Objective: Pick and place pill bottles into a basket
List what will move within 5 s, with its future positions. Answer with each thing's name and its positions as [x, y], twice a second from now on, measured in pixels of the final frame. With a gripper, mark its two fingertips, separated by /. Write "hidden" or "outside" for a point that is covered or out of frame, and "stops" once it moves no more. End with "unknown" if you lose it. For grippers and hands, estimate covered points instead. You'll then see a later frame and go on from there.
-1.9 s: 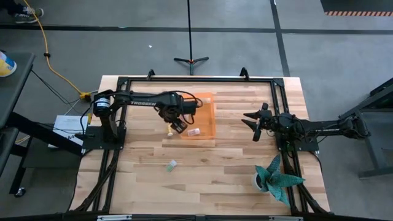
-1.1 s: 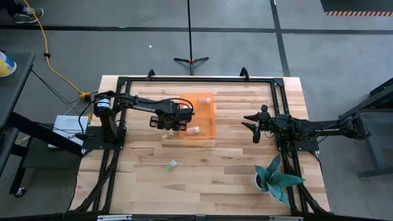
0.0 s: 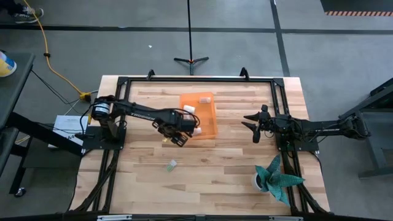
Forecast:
yellow pill bottle: [167, 138] hidden hidden hidden hidden [214, 118] [215, 120] [215, 121] [217, 125] stops
pink pill bottle: [195, 131] [195, 131] [195, 131] [195, 131] [204, 130] [206, 130] [206, 130] [206, 130] hidden [206, 130] [206, 130]
robot's left gripper: [167, 133]/[174, 139] [162, 134]/[169, 140] [166, 135]/[171, 140] [168, 132]/[171, 135] [190, 119]/[193, 124] [214, 115]/[215, 121] [217, 119]/[219, 124] [215, 119]/[217, 125] [203, 126]/[206, 135] [177, 156]/[184, 165] [171, 160]/[178, 168]

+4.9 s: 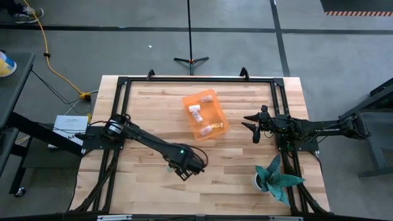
green pill bottle: [171, 165] hidden hidden hidden hidden [208, 112] [209, 116] hidden [210, 117] stops
robot's left gripper: [171, 159]/[178, 167] [168, 163]/[175, 171] [168, 163]/[171, 169] [186, 136]/[189, 144] [211, 109]/[212, 117] [208, 110]/[209, 117] [209, 110]/[210, 118] [214, 117]/[213, 122] [179, 124]/[179, 126] [160, 130]/[160, 131] [154, 132]/[153, 133]

